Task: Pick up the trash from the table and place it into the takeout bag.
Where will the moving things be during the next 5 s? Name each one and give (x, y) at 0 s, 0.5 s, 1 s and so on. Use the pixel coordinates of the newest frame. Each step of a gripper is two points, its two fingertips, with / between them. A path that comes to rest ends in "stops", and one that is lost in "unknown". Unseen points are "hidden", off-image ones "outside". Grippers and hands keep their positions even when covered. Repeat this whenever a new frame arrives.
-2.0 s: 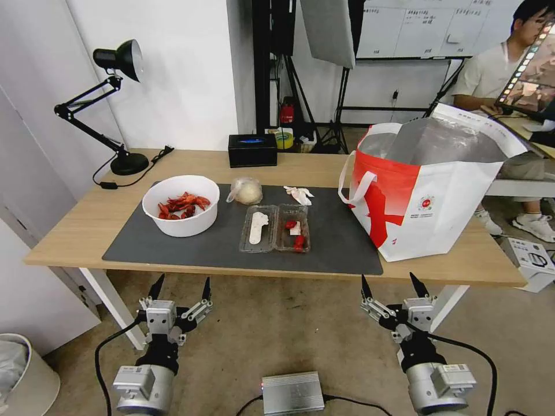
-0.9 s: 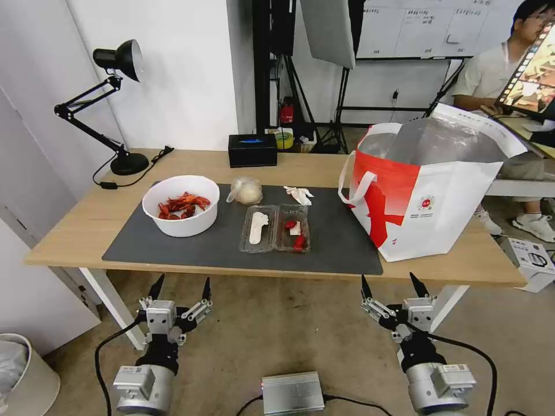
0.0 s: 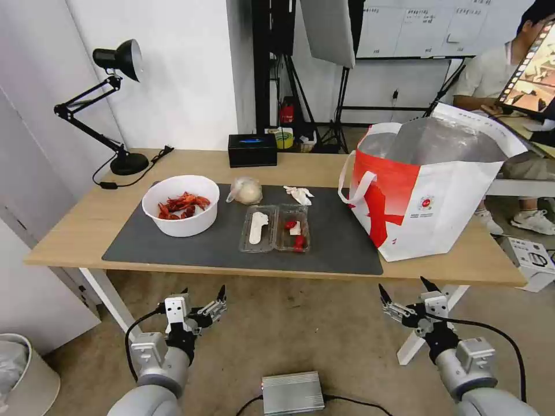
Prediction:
robot's left gripper: (185, 291)/(224, 286) (189, 290)/(227, 284) (217, 285)/(243, 267) (247, 279)/(263, 255) (253, 267)/(269, 240) (262, 263)/(278, 236) (264, 258)/(280, 231) (267, 256)/(282, 229) (267, 256)/(282, 229) (268, 255)/(283, 228) (263, 254)/(278, 227)
robot's right gripper: (422, 279)/(380, 286) (421, 277)/(379, 284) (414, 275)/(373, 282) (411, 274)/(370, 281) (412, 274)/(370, 281) (413, 274)/(372, 281) (414, 276)/(373, 282) stops

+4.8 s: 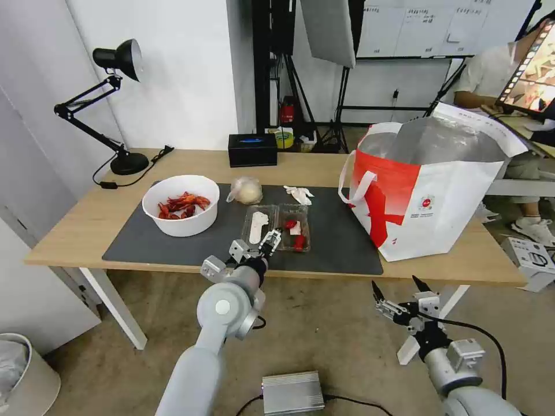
clear plastic clamshell container: (275, 229) (275, 228) (278, 226) (281, 224) (284, 223) (289, 223) (293, 225) stops
robot's left gripper: (268, 255)/(282, 228) (261, 252)/(275, 224) (261, 249)/(273, 220) (262, 241)/(273, 213) (264, 236)/(276, 208) (272, 233)/(285, 205) (288, 237)/(303, 210) (295, 232)/(308, 215) (304, 234)/(307, 231) (301, 233)/(301, 233) (296, 236)/(296, 236)
robot's right gripper: (414, 279)/(374, 284) (412, 280)/(371, 285) (411, 281)/(371, 286) (410, 281)/(370, 286) (411, 281)/(371, 286) (414, 282)/(373, 287) (418, 282)/(377, 286) (416, 272)/(374, 276) (408, 250)/(375, 246) (404, 244)/(374, 238) (386, 230)/(368, 217)

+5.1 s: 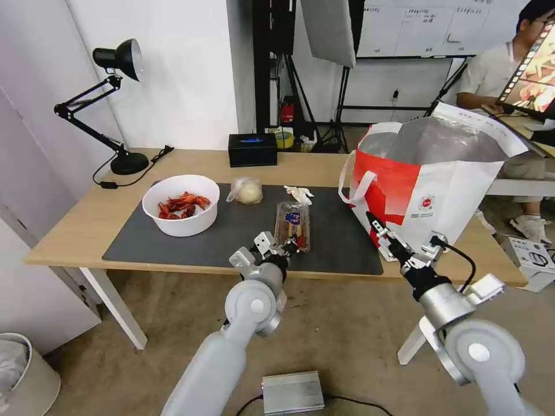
robot's right gripper: (383, 230)/(367, 215) (364, 233)/(352, 213) (355, 231)/(344, 210) (349, 227)/(335, 205) (338, 225)/(322, 202) (327, 225)/(311, 203) (315, 227)/(295, 207) (312, 224)/(291, 205) (308, 226)/(288, 206) stops

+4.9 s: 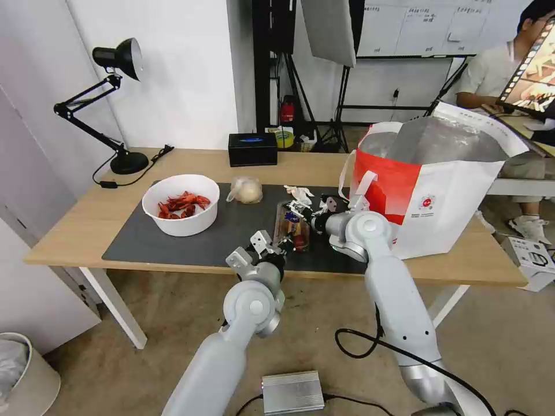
clear plastic clamshell container: (292, 227) (290, 226) (289, 227) (290, 228) (291, 228) (293, 228) (294, 221) (294, 203) (324, 161) (374, 114) (413, 110)
robot's left gripper: (291, 233)/(292, 233) (293, 233)/(293, 233) (293, 233)/(294, 233) (289, 232)/(289, 232) (262, 230)/(262, 230) (233, 239)/(234, 238) (204, 243)/(221, 234) (179, 244)/(213, 235) (173, 244)/(209, 238) (174, 246)/(209, 240) (178, 247)/(212, 241)
robot's right gripper: (305, 226)/(285, 206) (301, 225)/(286, 211) (297, 224)/(293, 220) (297, 223)/(296, 222) (298, 223)/(298, 223) (300, 224)/(300, 224) (300, 214)/(300, 214) (300, 195)/(300, 195) (323, 147)/(323, 147) (383, 103)/(383, 103) (431, 98)/(430, 98)

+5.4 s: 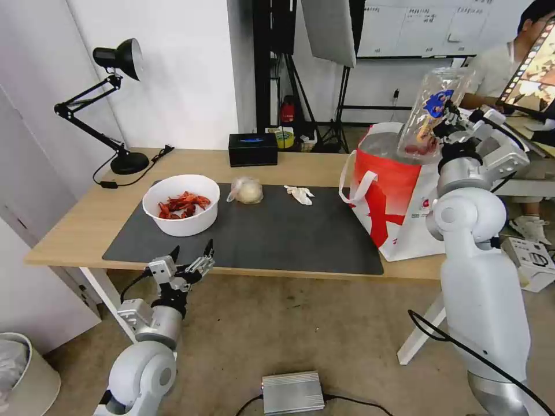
robot's left gripper: (178, 248)/(212, 241) (179, 248)/(213, 240) (178, 247)/(212, 238) (178, 246)/(212, 237) (173, 243)/(208, 237) (149, 230)/(188, 230) (145, 238)/(183, 241) (144, 240)/(182, 245) (149, 242)/(186, 247) (150, 241)/(188, 246) (157, 243)/(195, 248)
robot's right gripper: (450, 103)/(450, 103) (442, 118)/(442, 118) (443, 129)/(431, 114) (440, 117)/(418, 92) (388, 145)/(358, 147) (366, 203)/(333, 221) (361, 232)/(328, 248) (355, 243)/(322, 255) (353, 246)/(320, 258) (342, 238)/(309, 250) (324, 217)/(293, 224)

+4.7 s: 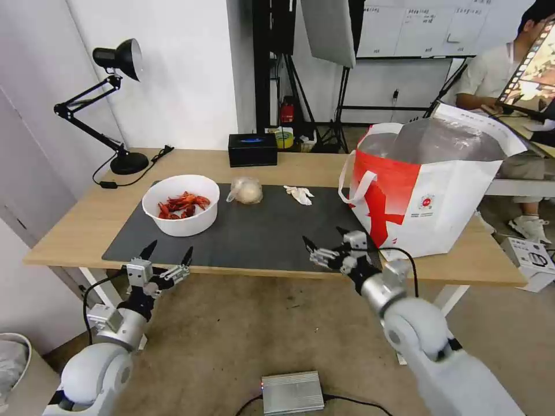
robot's right gripper: (337, 229)/(304, 239) (319, 213)/(288, 219) (320, 193)/(290, 196) (313, 191)/(283, 192) (317, 187)/(288, 187) (320, 190)/(291, 191) (320, 196)/(291, 197) (320, 197)/(292, 197) (312, 196)/(298, 196) (304, 197)/(304, 197) (295, 193)/(295, 193)

